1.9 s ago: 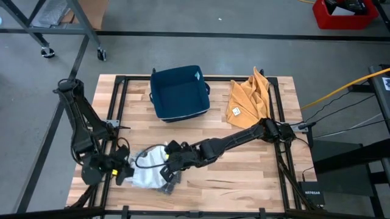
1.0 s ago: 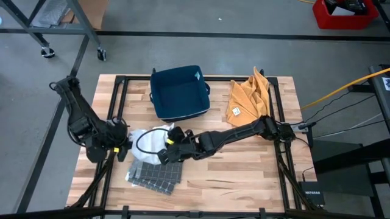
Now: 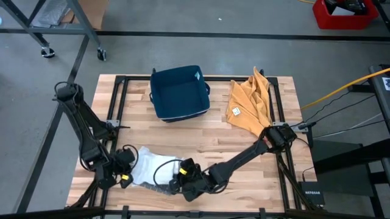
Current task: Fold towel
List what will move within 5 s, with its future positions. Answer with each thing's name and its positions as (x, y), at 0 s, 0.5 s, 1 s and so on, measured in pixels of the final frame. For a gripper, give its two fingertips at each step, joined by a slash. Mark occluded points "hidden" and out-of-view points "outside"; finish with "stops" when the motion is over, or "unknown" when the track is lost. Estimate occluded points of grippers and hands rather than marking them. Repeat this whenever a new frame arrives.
robot's left gripper: (135, 172)/(135, 173) (134, 174)/(135, 176) (122, 171)/(125, 177) (116, 163)/(120, 169) (120, 176)/(123, 182) (141, 173)/(143, 178) (150, 173)/(150, 173) (147, 169)/(147, 169) (146, 165)/(146, 165) (144, 160)/(144, 160) (132, 157)/(132, 157)
robot's right gripper: (172, 175)/(172, 174) (171, 185)/(171, 184) (168, 188)/(174, 184) (175, 180)/(182, 175) (164, 191)/(169, 185) (157, 181)/(160, 177) (158, 178)/(158, 178) (169, 177)/(169, 177) (170, 181)/(170, 180) (165, 180)/(165, 180) (165, 180)/(165, 180)

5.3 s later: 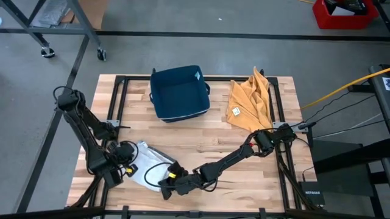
white towel: (152, 166) (150, 164) (148, 164) (146, 163) (142, 158) (139, 151) (139, 150) (139, 150) (139, 150) (141, 149) (144, 148)
gray checked towel: (154, 165) (152, 164) (150, 163) (147, 162) (144, 157) (141, 150) (141, 150) (141, 150) (141, 150) (144, 148) (147, 146)
robot's left gripper: (133, 156)/(134, 156) (135, 148)/(135, 148) (144, 157)/(144, 157) (151, 167)/(151, 167) (141, 160)/(142, 161) (136, 150)/(136, 150) (140, 154)/(140, 154) (124, 149)/(124, 149) (122, 146)/(122, 146) (124, 144)/(124, 144) (133, 145)/(133, 145)
robot's right gripper: (159, 182)/(159, 182) (153, 185)/(153, 185) (149, 170)/(149, 170) (149, 174)/(149, 174) (156, 168)/(156, 168) (158, 166)/(158, 166) stops

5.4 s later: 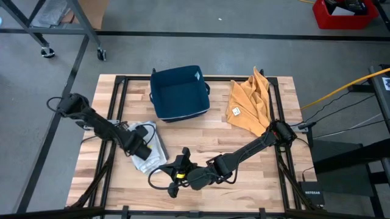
robot's left gripper: (136, 137)/(136, 137) (140, 127)/(140, 127) (143, 126)/(143, 126) (149, 121)/(149, 121) (158, 121)/(158, 121) (181, 133)/(181, 135) (201, 124)/(202, 129) (201, 122)/(202, 127) stops
robot's right gripper: (159, 166)/(159, 166) (160, 166)/(160, 166) (164, 160)/(164, 160) (196, 114)/(196, 113) (222, 97)/(222, 97) (240, 96)/(240, 96) (245, 111)/(246, 111) (234, 118)/(234, 118) (234, 123)/(235, 122) (236, 121)/(242, 116) (239, 115)/(245, 111)

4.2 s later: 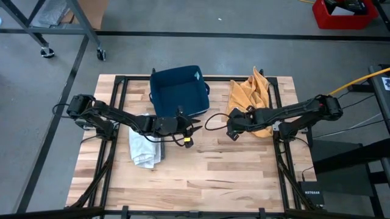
robot's right gripper: (234, 123)/(237, 120) (243, 119)/(249, 114) (237, 111)/(243, 108) (238, 115)/(244, 112) (239, 117)/(244, 113) (241, 115)/(245, 110) (235, 112)/(239, 108) (237, 112)/(241, 107) (236, 114)/(240, 110) (236, 120)/(241, 116) (238, 119)/(238, 118)

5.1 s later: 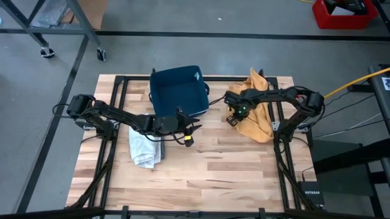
orange towel: (250, 108) (250, 109) (246, 108) (245, 118) (245, 119) (245, 121) (245, 124) (245, 125) (243, 128) (233, 135) (221, 143)
robot's left gripper: (200, 121)/(202, 125) (199, 122)/(200, 126) (192, 125)/(194, 129) (192, 125)/(193, 129) (192, 124)/(193, 129) (192, 124)/(193, 128) (192, 124)/(193, 129) (192, 124)/(193, 128) (192, 124)/(193, 128) (190, 125)/(191, 129) (188, 127)/(188, 127)
robot's right gripper: (239, 120)/(239, 119) (239, 121)/(240, 120) (231, 115)/(231, 114) (230, 130)/(231, 129) (231, 128)/(232, 127) (229, 134)/(232, 132) (229, 143)/(231, 142) (230, 146)/(232, 144) (228, 157)/(228, 156) (218, 175)/(218, 175) (196, 159)/(196, 159)

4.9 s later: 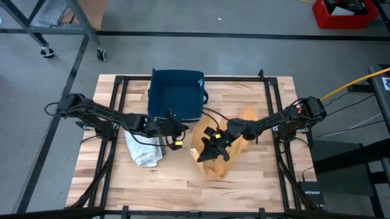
orange towel: (222, 142) (218, 147) (219, 149) (219, 149) (220, 149) (220, 150) (220, 150) (219, 151) (214, 152) (210, 145) (207, 118)
robot's left gripper: (189, 127)/(189, 128) (178, 124)/(178, 124) (189, 123)/(190, 130) (197, 133)/(197, 139) (200, 135)/(200, 141) (199, 132)/(199, 138) (201, 135)/(201, 142) (201, 139)/(201, 140) (186, 139)/(186, 139) (171, 128)/(171, 128) (162, 102)/(162, 102)
robot's right gripper: (197, 161)/(197, 161) (202, 152)/(202, 152) (212, 159)/(212, 159) (213, 158)/(212, 158) (215, 159)/(214, 159) (217, 159)/(217, 159) (218, 160)/(217, 160) (218, 160)/(218, 160) (218, 160)/(218, 160) (208, 141)/(208, 141) (218, 101)/(218, 101)

